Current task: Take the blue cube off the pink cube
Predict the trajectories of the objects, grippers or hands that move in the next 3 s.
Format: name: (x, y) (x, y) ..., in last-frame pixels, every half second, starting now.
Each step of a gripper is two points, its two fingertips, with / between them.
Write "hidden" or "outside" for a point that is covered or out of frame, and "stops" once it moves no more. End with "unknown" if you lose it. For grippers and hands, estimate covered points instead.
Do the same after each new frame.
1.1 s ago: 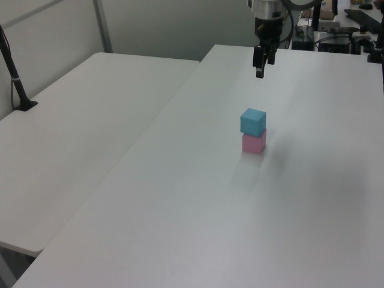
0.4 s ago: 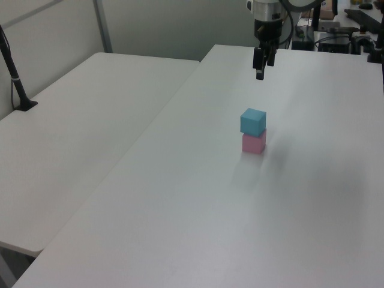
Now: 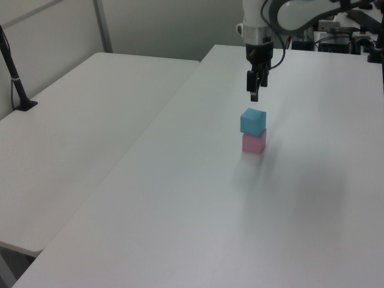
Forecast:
blue cube: (253, 122) (253, 122) (250, 118) (243, 103) (238, 105) (238, 111) (238, 111)
gripper: (263, 86)/(254, 100) (260, 107)/(251, 121) (256, 115)/(251, 124) (249, 100)/(242, 108) (243, 101)/(238, 110) (239, 91)/(231, 105) (257, 62)/(248, 76)

